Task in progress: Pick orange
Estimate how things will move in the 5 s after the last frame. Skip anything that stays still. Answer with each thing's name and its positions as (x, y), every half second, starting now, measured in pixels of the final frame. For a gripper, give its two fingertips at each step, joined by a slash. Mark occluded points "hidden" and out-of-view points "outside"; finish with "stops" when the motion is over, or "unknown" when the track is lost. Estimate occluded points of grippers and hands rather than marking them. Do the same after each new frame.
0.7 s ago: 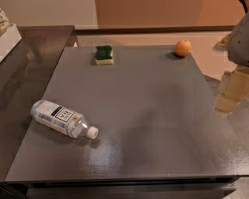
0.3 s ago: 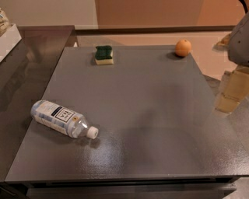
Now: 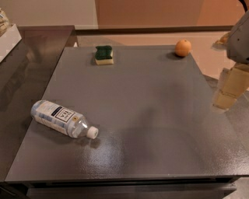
robot gripper: (218, 110)/(214, 46) (210, 98)/(213, 42) (200, 88)/(212, 39) (191, 79)/(210, 38) (185, 73)/(207, 40) (181, 68)/(204, 41) (178, 62)/(201, 40) (173, 59)/(195, 40) (170, 58)/(192, 41) (172, 55)/(185, 43) (175, 52)/(180, 45)

